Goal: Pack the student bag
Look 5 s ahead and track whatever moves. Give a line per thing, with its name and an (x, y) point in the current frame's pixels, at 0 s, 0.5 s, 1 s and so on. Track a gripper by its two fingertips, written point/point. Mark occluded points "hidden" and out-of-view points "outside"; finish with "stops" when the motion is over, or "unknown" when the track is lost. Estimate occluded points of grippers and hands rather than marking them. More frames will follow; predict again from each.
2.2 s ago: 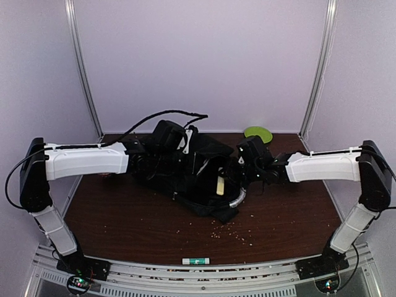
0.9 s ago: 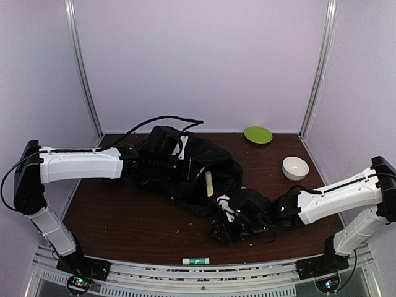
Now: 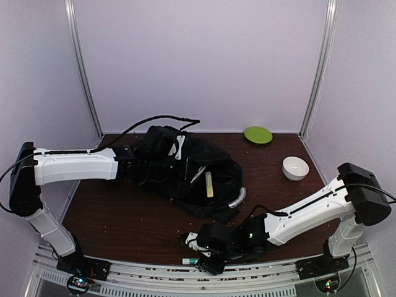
white and green glue stick: (196, 261) (196, 259) (197, 257) (197, 260) (197, 258) (199, 255) (214, 226) (216, 187) (207, 184) (197, 189) hidden
left gripper: (199, 169)/(199, 171) (199, 169)/(199, 171) (199, 169)/(199, 171) (199, 169)/(199, 171) (199, 169)/(199, 171) (199, 169)/(199, 171) (198, 168)/(198, 171) (196, 166)/(196, 168) (196, 166)/(196, 168) (196, 166)/(196, 168) (206, 172)/(204, 179)
right gripper: (189, 256)/(197, 267) (197, 251)/(205, 261) (204, 245)/(211, 256) (194, 252)/(201, 263) (197, 254)/(200, 262) (202, 254)/(200, 258) (220, 228)/(217, 232) (220, 192)/(217, 195) (208, 189)/(204, 191) (207, 179)/(205, 188) (227, 178)/(226, 188)

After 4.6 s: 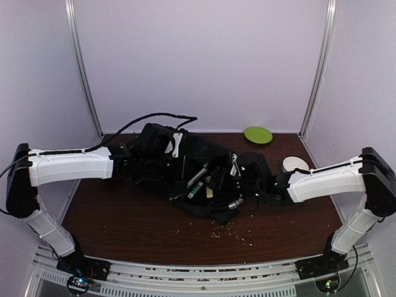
left gripper: (196, 166)/(196, 168) (210, 174)/(207, 183) (173, 173)/(171, 180) (163, 168)/(162, 175) (165, 161)/(164, 168) (166, 159)/(165, 166) (161, 161)/(161, 168) (164, 164)/(163, 170) stops
right gripper: (210, 175)/(209, 187) (233, 179)/(232, 188) (219, 174)/(219, 179) (214, 174)/(214, 178) (232, 171)/(233, 175) (245, 161)/(245, 165) (256, 174)/(257, 181) (246, 170)/(246, 178) (245, 170)/(246, 179) (244, 173)/(245, 180) (241, 179)/(242, 185)

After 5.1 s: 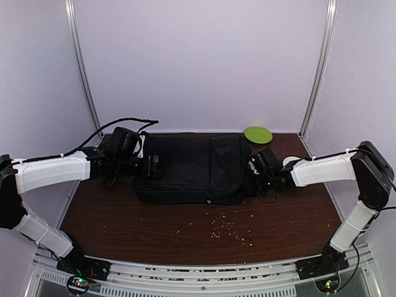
left gripper: (165, 165)/(164, 171) (164, 163)/(163, 170) (162, 161)/(161, 167) (162, 160)/(161, 166) (165, 162)/(165, 168) (166, 164)/(165, 170) (158, 172)/(158, 179) (151, 178)/(150, 184) (150, 180)/(149, 186) stops
right gripper: (240, 180)/(242, 186) (241, 176)/(242, 183) (253, 167)/(256, 176) (258, 163)/(261, 173) (251, 169)/(254, 178) (251, 168)/(252, 176) (249, 175)/(251, 184) (225, 220)/(229, 228) (213, 213)/(218, 217) (202, 207)/(209, 208) (201, 207)/(208, 207)

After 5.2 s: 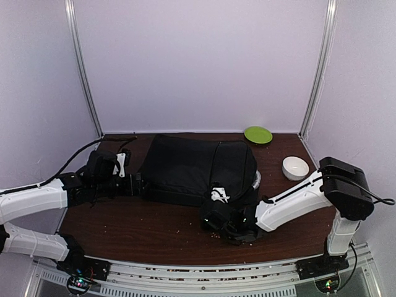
left gripper: (148, 182)/(148, 188) (149, 183)/(149, 189) (151, 185)/(151, 190) (151, 185)/(151, 190) (152, 185)/(152, 189) (152, 186)/(152, 188) (153, 186)/(153, 188) (154, 186)/(154, 189) (155, 187)/(155, 189) (157, 185)/(157, 187) (158, 181)/(158, 185)
right gripper: (201, 207)/(207, 207) (205, 207)/(210, 208) (204, 209)/(210, 209) (201, 209)/(207, 208) (203, 207)/(207, 207) (204, 207)/(207, 207) (205, 207)/(207, 207) (210, 207)/(213, 207) (223, 207)/(225, 207) (241, 206)/(243, 206) (250, 203)/(252, 203)

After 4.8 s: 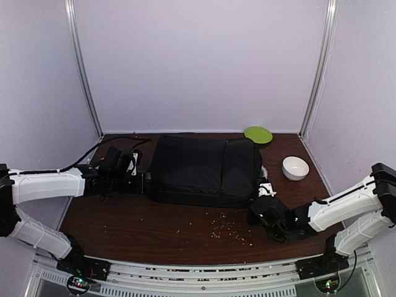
left gripper: (158, 183)/(158, 185) (158, 178)/(158, 186) (205, 197)/(200, 206) (241, 208)/(236, 216) (257, 210)/(255, 214) (258, 209)/(256, 213) (254, 211)/(253, 214) (243, 213)/(242, 216) (228, 211)/(225, 218) (211, 207)/(206, 216) (185, 189)/(182, 199)
right gripper: (250, 203)/(252, 203) (250, 204)/(252, 204) (246, 204)/(248, 204) (252, 204)/(254, 204) (254, 206)/(256, 206) (256, 204)/(259, 204) (257, 201)/(260, 202) (256, 197)/(258, 199) (257, 193)/(259, 195) (257, 188)/(258, 193) (252, 148)/(254, 153)

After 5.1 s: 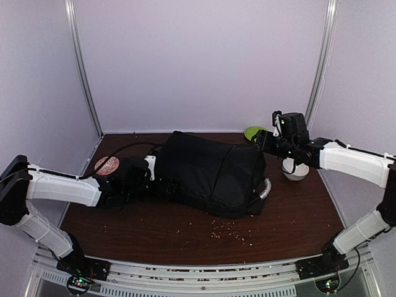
black backpack: (207, 174) (211, 175) (194, 173) (194, 173) (196, 173) (198, 173) (200, 173) stops
left gripper: (179, 184)/(176, 195) (175, 156)/(176, 160) (168, 138)/(169, 143) (173, 167)/(173, 175) (180, 172)/(179, 181) (186, 173)/(185, 182) (192, 174)/(190, 183) (193, 186)/(190, 194) (193, 201)/(189, 208) (198, 204)/(196, 209) (204, 199)/(203, 202)
right gripper: (251, 137)/(252, 143) (244, 164)/(244, 170) (217, 172)/(218, 178) (229, 173)/(231, 179) (231, 176)/(233, 183) (235, 181)/(236, 188) (238, 185)/(239, 193) (234, 194)/(235, 201) (227, 205)/(229, 210) (225, 207)/(227, 212) (218, 207)/(220, 212)

